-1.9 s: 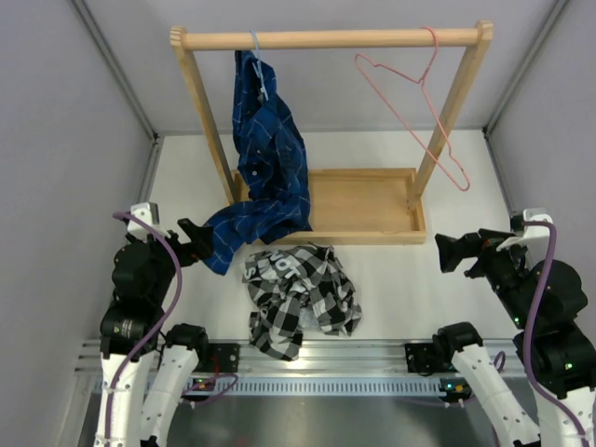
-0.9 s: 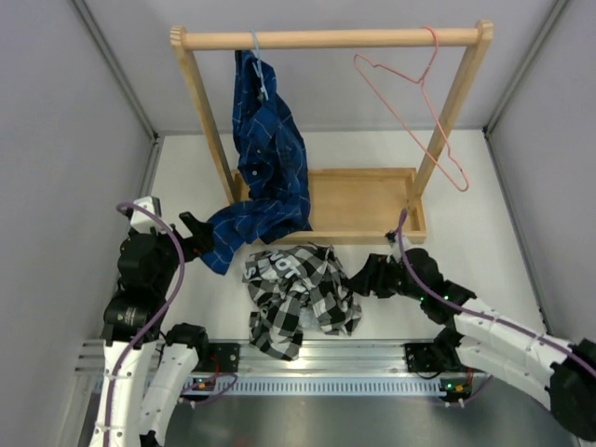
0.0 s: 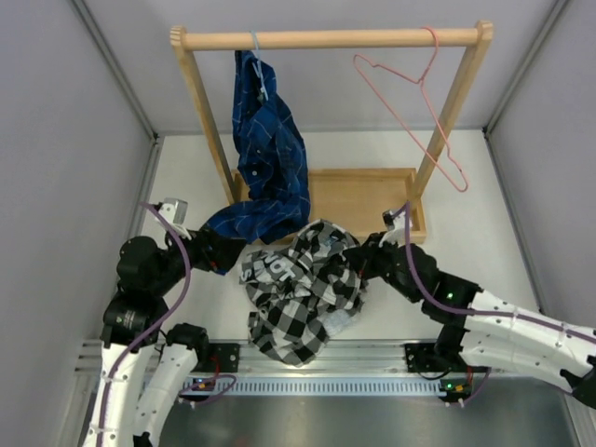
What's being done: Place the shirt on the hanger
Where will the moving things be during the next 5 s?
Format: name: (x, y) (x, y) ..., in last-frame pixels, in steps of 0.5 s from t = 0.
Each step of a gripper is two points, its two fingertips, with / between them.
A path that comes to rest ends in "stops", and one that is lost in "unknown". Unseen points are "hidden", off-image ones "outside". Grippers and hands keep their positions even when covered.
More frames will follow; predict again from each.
black and white checked shirt: (304, 290) (314, 297) (319, 301) (319, 302) (321, 301) (320, 298) (320, 300) (319, 300) (319, 299) (319, 296) (320, 294)
left gripper: (242, 240)/(247, 243) (262, 253)/(266, 257) (304, 262)/(308, 271) (334, 260)/(338, 267) (324, 252)/(326, 256) (311, 245)/(312, 248) (308, 248)/(310, 252) (306, 249)/(308, 253) (305, 250)/(307, 254) (303, 247)/(304, 251) (300, 248)/(302, 251)
right gripper: (342, 251)/(344, 255) (348, 275)/(350, 278) (350, 286)/(352, 290) (353, 290)/(354, 294) (364, 278)/(352, 295) (367, 271)/(350, 287) (362, 280)/(351, 292) (356, 284)/(344, 297) (352, 280)/(351, 284) (348, 267)/(348, 271) (356, 255)/(358, 261)

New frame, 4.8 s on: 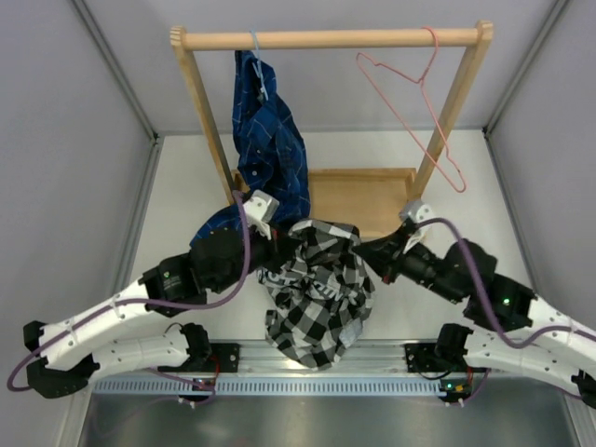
black and white checked shirt: (317, 290) (324, 300) stops
left gripper: (300, 241)/(302, 245) (300, 255)/(302, 259) (300, 262)/(302, 266) (301, 263)/(303, 268) (306, 260)/(309, 275) (307, 265)/(308, 278) (305, 269)/(306, 276) (296, 267)/(298, 271) (291, 265)/(293, 269) (288, 266)/(290, 270) (286, 268)/(288, 272)
right gripper: (352, 247)/(353, 250) (360, 264)/(364, 274) (346, 264)/(353, 281) (322, 255)/(332, 276) (321, 256)/(327, 270) (322, 256)/(327, 269) (325, 252)/(330, 265) (329, 244)/(335, 264) (377, 188)/(383, 217) (412, 149)/(419, 179) (417, 144)/(425, 169)

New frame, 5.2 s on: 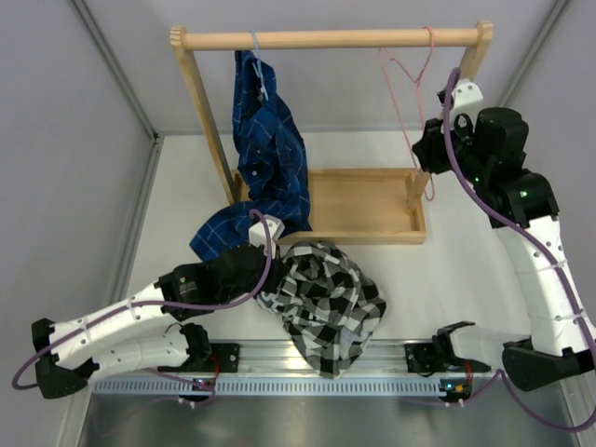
black and white checked shirt: (326, 303) (326, 303) (326, 303) (324, 300) (322, 298) (319, 294) (319, 292) (319, 293) (319, 293) (301, 293) (279, 280)
pink wire hanger: (413, 110) (410, 109) (421, 105) (419, 111) (400, 197) (392, 269) (392, 283) (389, 282) (352, 270) (334, 260) (324, 246)
left gripper: (286, 268)/(288, 272) (286, 268)/(288, 272) (286, 268)/(288, 272) (281, 264)/(282, 268) (280, 256)/(282, 259) (287, 243)/(289, 246) (298, 241)/(300, 244) (307, 241)/(308, 245) (334, 258)/(335, 262) (342, 256)/(343, 259) (332, 243)/(332, 249)
right gripper: (413, 147)/(423, 169) (415, 152)/(419, 157) (423, 146)/(426, 151) (420, 154)/(423, 158) (416, 243)/(418, 246) (411, 310)/(413, 314) (410, 323)/(412, 327) (409, 321)/(411, 324) (375, 297)/(377, 301) (366, 289)/(368, 293) (354, 275)/(355, 279)

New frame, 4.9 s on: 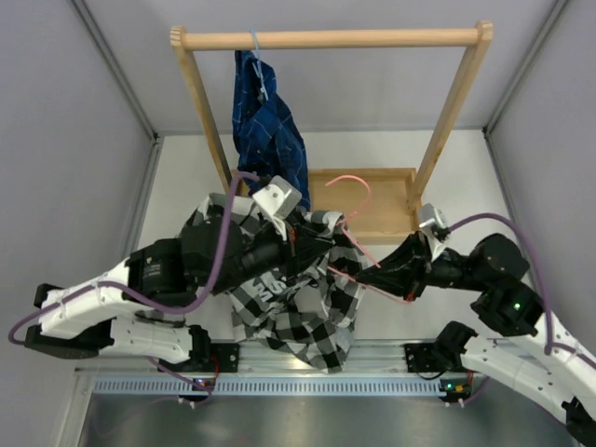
black and white checked shirt: (278, 279) (282, 280) (286, 281) (289, 288) (287, 299) (286, 302) (287, 301) (288, 301) (290, 298) stops
pink wire hanger: (326, 246) (317, 246) (313, 248) (322, 262) (324, 279) (321, 281) (311, 269) (302, 257) (299, 246) (298, 240) (292, 256)
left gripper: (333, 242)/(334, 246) (324, 246)/(322, 260) (306, 241)/(299, 268) (297, 215)/(297, 269) (318, 228)/(314, 278) (320, 247)/(307, 276) (312, 249)/(305, 267) (303, 251)/(303, 257) (302, 245)/(303, 248) (301, 238)/(302, 241) (287, 255)/(288, 259)
right gripper: (356, 275)/(358, 278) (344, 277)/(346, 281) (338, 280)/(340, 284) (347, 293)/(349, 296) (351, 305)/(353, 309) (356, 305)/(357, 311) (371, 286)/(366, 301) (386, 268)/(374, 291) (352, 273)/(347, 285) (338, 274)/(338, 279) (362, 254)/(364, 258)

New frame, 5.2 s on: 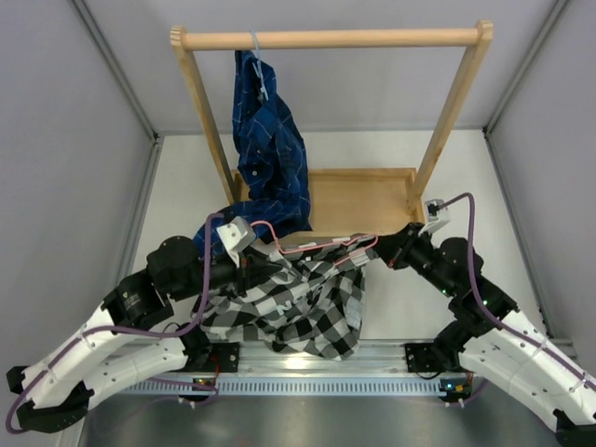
black and white checked shirt: (293, 299) (295, 292) (299, 283) (286, 275) (306, 277) (318, 290) (327, 313) (328, 311) (333, 295) (342, 285) (340, 286)
pink wire hanger: (290, 265) (291, 260) (296, 259) (291, 232) (319, 238) (333, 261) (350, 293) (355, 289) (361, 266) (365, 248) (364, 249)
left gripper: (281, 265)/(282, 269) (280, 262)/(281, 265) (291, 263)/(292, 266) (297, 226)/(298, 230) (322, 234)/(323, 238) (328, 259)/(329, 262) (340, 288)/(341, 292) (343, 262)/(341, 300) (235, 223)/(261, 250) (244, 240)/(266, 249) (258, 237)/(260, 241)
right gripper: (372, 244)/(374, 248) (367, 223)/(369, 226) (361, 206)/(363, 210) (335, 249)/(333, 257) (369, 263)/(364, 280) (386, 259)/(381, 285) (337, 265)/(337, 278) (339, 265)/(340, 270) (352, 237)/(353, 240) (360, 215)/(361, 219) (356, 216)/(357, 220)

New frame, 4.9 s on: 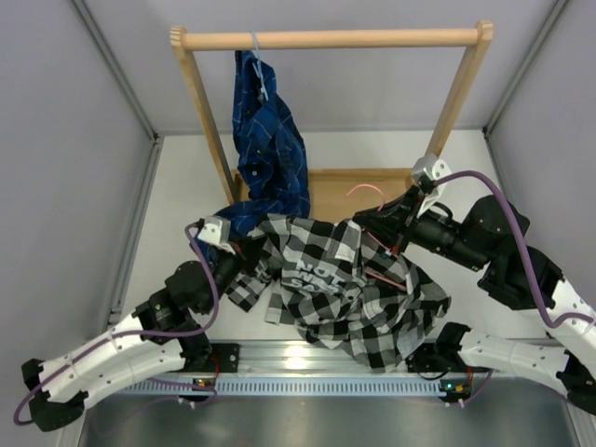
black and white checked shirt: (341, 287) (338, 280) (338, 278) (347, 289) (356, 301) (357, 304) (350, 308) (350, 310) (350, 308) (349, 305) (348, 302)
pink wire hanger: (361, 250) (374, 247) (371, 243) (374, 255) (378, 267) (378, 275) (367, 285) (367, 289) (368, 286) (368, 281) (370, 276)
left gripper: (263, 237)/(265, 240) (236, 238)/(239, 243) (260, 237)/(255, 264) (292, 253)/(291, 277) (325, 270)/(327, 290) (328, 270)/(330, 275) (319, 275)/(321, 279) (320, 279)/(322, 283) (327, 282)/(329, 286) (329, 280)/(331, 284) (331, 277)/(332, 280)
right gripper: (353, 216)/(354, 220) (369, 215)/(370, 219) (362, 211)/(363, 215) (362, 227)/(363, 231) (362, 243)/(363, 247) (359, 250)/(360, 254) (422, 250)/(413, 289) (418, 284)/(418, 323) (406, 286)/(401, 304) (402, 286)/(397, 295) (402, 286)/(399, 291)

